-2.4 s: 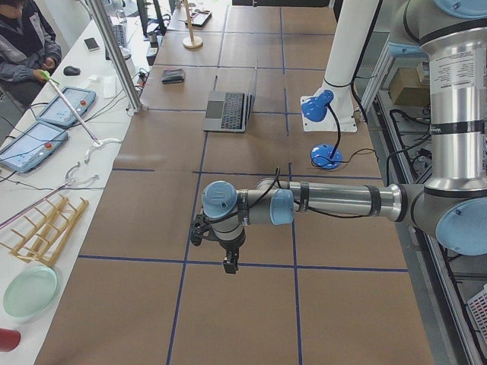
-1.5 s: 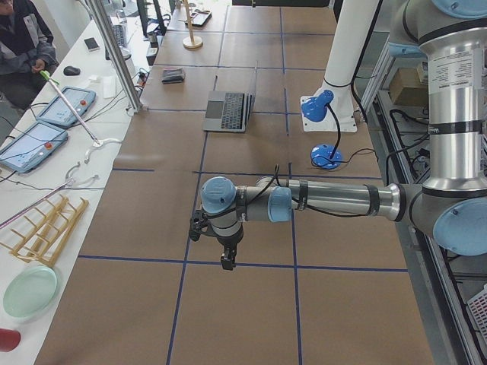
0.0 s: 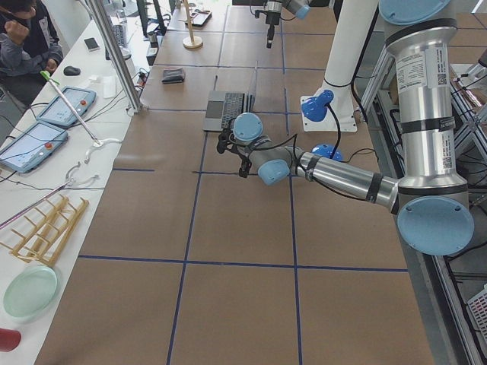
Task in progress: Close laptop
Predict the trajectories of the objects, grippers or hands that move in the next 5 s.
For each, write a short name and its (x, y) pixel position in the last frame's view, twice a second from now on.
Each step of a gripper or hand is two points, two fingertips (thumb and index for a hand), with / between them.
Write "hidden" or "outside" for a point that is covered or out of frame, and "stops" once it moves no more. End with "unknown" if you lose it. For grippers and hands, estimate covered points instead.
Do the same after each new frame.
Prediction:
hand on the left: (22, 27)/(27, 30) outside outside outside outside outside (30, 50)/(34, 55) (29, 47)/(34, 52) (28, 40)/(35, 46) stops
hand on the right: (47, 65)/(49, 70) (48, 63)/(51, 68) (50, 62)/(54, 66) (51, 60)/(56, 65) (49, 43)/(57, 44) (47, 25)/(57, 23) (35, 36)/(33, 37) (32, 40)/(24, 44) (34, 39)/(28, 44) stops
robot's left gripper: (242, 176)/(250, 155) (256, 157)/(262, 137) (264, 134)/(267, 117) (268, 117)/(269, 107) (268, 105)/(268, 105) (261, 101)/(261, 101) (252, 101)/(252, 101) (245, 100)/(245, 100) (243, 100)/(243, 100) (238, 102)/(238, 102) (228, 106)/(228, 106)
robot's right gripper: (268, 48)/(267, 48) (274, 58)/(274, 59) (274, 67)/(275, 67) (271, 73)/(271, 73) (270, 74)/(270, 74) (269, 74)/(269, 74) (263, 71)/(263, 71) (254, 69)/(254, 69) (246, 71)/(246, 71) (238, 71)/(238, 71) (232, 75)/(232, 75)

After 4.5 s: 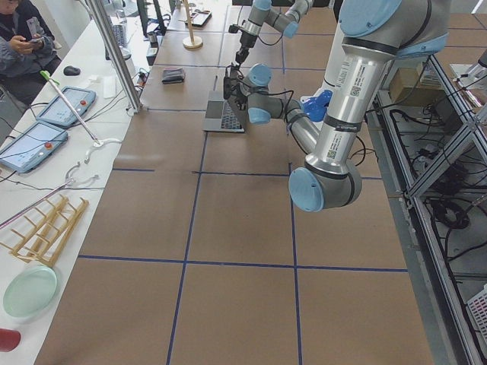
hand on the left: (26, 39)/(34, 45) (26, 38)/(34, 45) (27, 38)/(34, 44) (28, 38)/(35, 44) (29, 39)/(36, 45) (33, 46)/(38, 52) (36, 54)/(40, 59) (40, 64)/(43, 69) (44, 74)/(47, 78) stops
hand on the right: (36, 40)/(30, 45) (36, 40)/(30, 45) (36, 40)/(30, 45) (36, 40)/(31, 45) (39, 40)/(33, 44) (56, 34)/(58, 38) (69, 31)/(77, 33) (58, 38)/(64, 42) (47, 45)/(51, 52) (48, 53)/(52, 59) (49, 59)/(53, 65)
robot's left gripper: (239, 102)/(239, 101) (229, 106)/(229, 106) (220, 116)/(220, 116) (218, 123)/(217, 121) (223, 130)/(221, 117) (226, 142)/(229, 128) (213, 182)/(222, 166) (212, 237)/(223, 214) (235, 263)/(241, 237) (242, 269)/(247, 242) (243, 272)/(249, 245)
robot's right gripper: (238, 71)/(238, 71) (233, 75)/(233, 75) (229, 82)/(229, 82) (228, 89)/(229, 88) (229, 86)/(234, 80) (230, 71)/(232, 62) (233, 46)/(232, 38) (243, 21)/(240, 15) (251, 15)/(249, 9) stops

